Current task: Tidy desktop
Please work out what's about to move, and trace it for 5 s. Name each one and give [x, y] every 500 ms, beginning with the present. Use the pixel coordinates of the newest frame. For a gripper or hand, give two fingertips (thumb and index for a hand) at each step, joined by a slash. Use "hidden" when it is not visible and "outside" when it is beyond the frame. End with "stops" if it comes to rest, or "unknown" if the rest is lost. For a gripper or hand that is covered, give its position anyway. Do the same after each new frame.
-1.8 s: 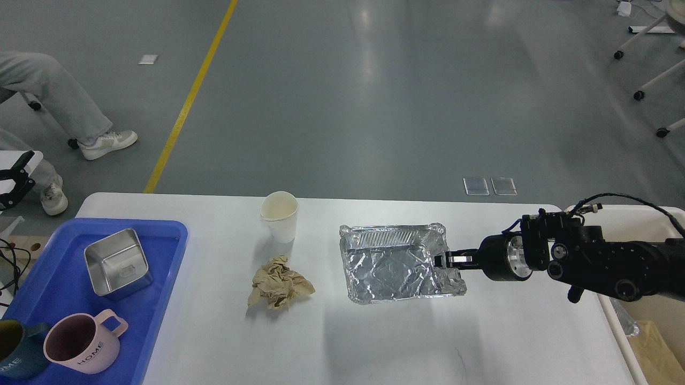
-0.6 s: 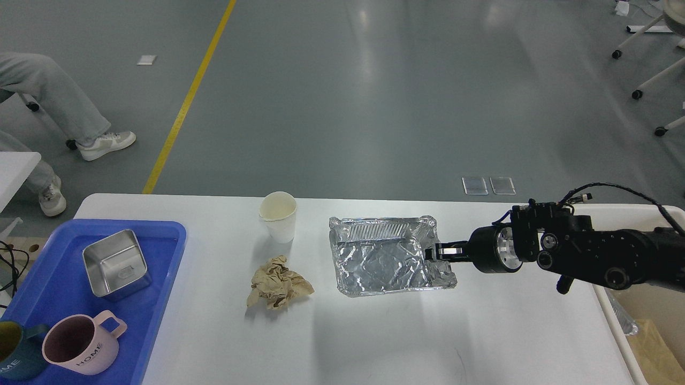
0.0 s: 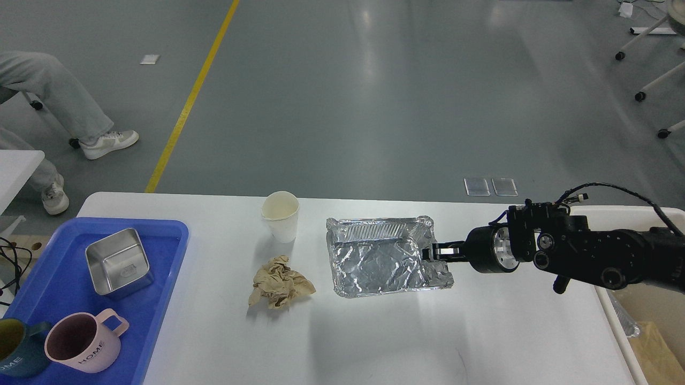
white paper cup: [281, 217] [281, 217] [280, 217] [278, 217] [280, 217] [277, 218] [268, 214] [255, 180] [278, 143] [325, 137] [392, 186]
robot's left gripper: outside outside [158, 158]/[120, 164] [253, 181]/[219, 177] [269, 192]/[243, 189] [258, 210]/[244, 208] [254, 219]/[253, 219] [239, 171]/[238, 171] [213, 76]/[212, 76] [265, 66]/[262, 65] [388, 178]/[385, 176]

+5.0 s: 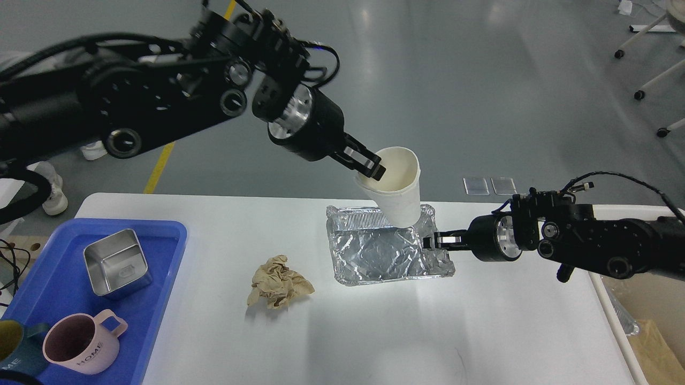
white paper cup: [393, 186] [401, 211] [408, 237] [412, 248] [414, 251] [412, 251] [410, 253] [410, 253] [412, 253] stops
robot's left gripper: [388, 178]/[385, 176] [403, 219]/[399, 215] [410, 238]/[395, 224] [401, 188]/[376, 171] [243, 164]/[220, 154] [142, 207]/[116, 193] [41, 179]/[7, 173] [103, 189]/[70, 182] [223, 248]/[194, 240] [276, 273]/[247, 265] [289, 281]/[282, 279]

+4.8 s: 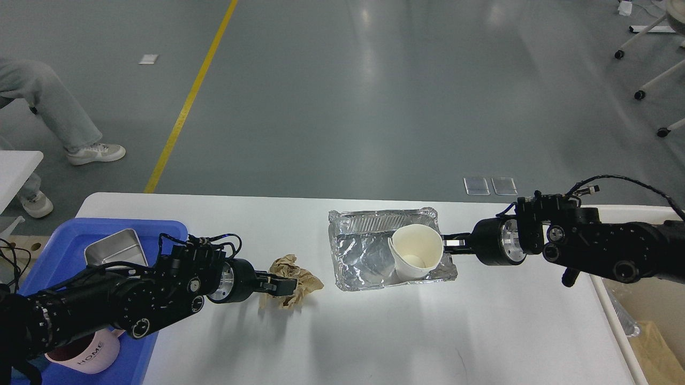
aluminium foil tray: [390, 249] [391, 249] [392, 249] [389, 250] [387, 250] [385, 249] [380, 245] [376, 241] [427, 218] [480, 195] [586, 209]
white paper cup: [416, 251] [417, 251] [418, 252] [415, 253] [413, 253] [411, 250] [408, 247] [405, 244] [455, 225] [507, 205] [608, 221]
crumpled brown paper: [290, 282] [261, 259] [226, 227] [144, 82] [221, 107] [314, 173] [348, 204] [365, 219] [419, 203] [473, 186] [584, 201]
robot's left gripper: [293, 280]/[268, 274] [287, 279]/[287, 279] [214, 213]/[214, 213] [124, 52]/[123, 52] [221, 74]/[219, 74] [319, 171]/[316, 170] [355, 202]/[350, 200] [374, 212]/[347, 202] [375, 188]/[345, 181] [301, 86]/[275, 98] [177, 60]/[165, 90]
robot's right gripper: [424, 245]/[424, 245] [426, 245]/[426, 245] [425, 245]/[425, 245] [423, 246]/[423, 246] [422, 247]/[422, 247] [419, 244]/[419, 244] [411, 239]/[411, 239] [410, 236]/[410, 236] [420, 235]/[420, 235] [514, 211]/[514, 211] [642, 243]/[642, 243]

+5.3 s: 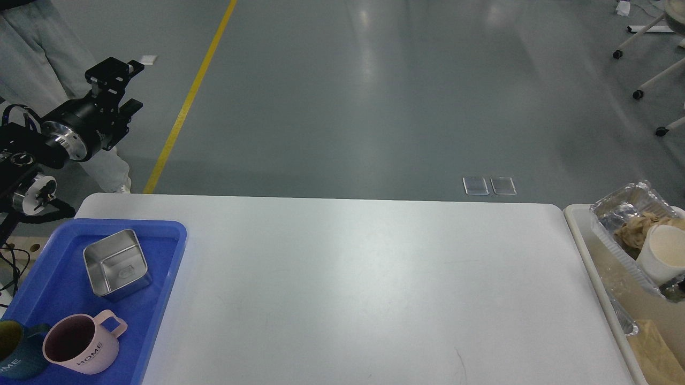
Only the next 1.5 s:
aluminium foil tray: [645, 240] [664, 273] hidden hidden
white paper cup: [664, 253] [677, 289] hidden hidden
crumpled brown paper: [644, 231] [664, 267] hidden hidden
human hand: outside [77, 26]/[68, 37] [66, 33]/[58, 44] [56, 35]/[48, 45]
robot's left gripper: [131, 67]/[133, 102] [74, 73]/[91, 115] [50, 59]/[75, 104] [30, 60]/[77, 98]
robot's right gripper: [684, 286]/[684, 286] outside outside [652, 206]/[626, 240]

